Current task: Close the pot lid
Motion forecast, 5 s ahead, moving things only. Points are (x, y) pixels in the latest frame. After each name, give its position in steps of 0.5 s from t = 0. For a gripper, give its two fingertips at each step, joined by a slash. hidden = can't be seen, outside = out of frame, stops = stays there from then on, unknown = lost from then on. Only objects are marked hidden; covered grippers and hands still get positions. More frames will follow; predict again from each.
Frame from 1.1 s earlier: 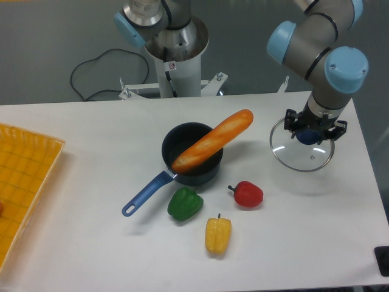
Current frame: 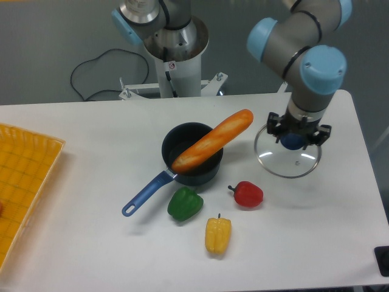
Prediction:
glass pot lid with blue knob: (288, 150) (263, 153) (239, 155) (222, 151) (207, 148) (206, 147) (207, 144) (204, 143) (201, 142) stops
gripper: (303, 146)/(281, 141) (274, 150)/(252, 145) (252, 152)/(231, 146) (234, 147)/(213, 141) (217, 146)/(197, 140) (217, 144)/(197, 138) (218, 143)/(198, 136) (213, 142)/(194, 136) (211, 143)/(192, 136) (208, 145)/(189, 138) (209, 145)/(188, 138)

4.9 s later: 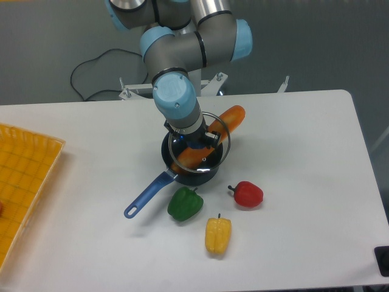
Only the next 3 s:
gripper: (208, 145)/(188, 138) (210, 146)/(186, 137) (211, 147)/(182, 136) (221, 144)/(190, 135) (255, 131)/(222, 120) (305, 129)/(271, 117) (328, 140)/(297, 123)

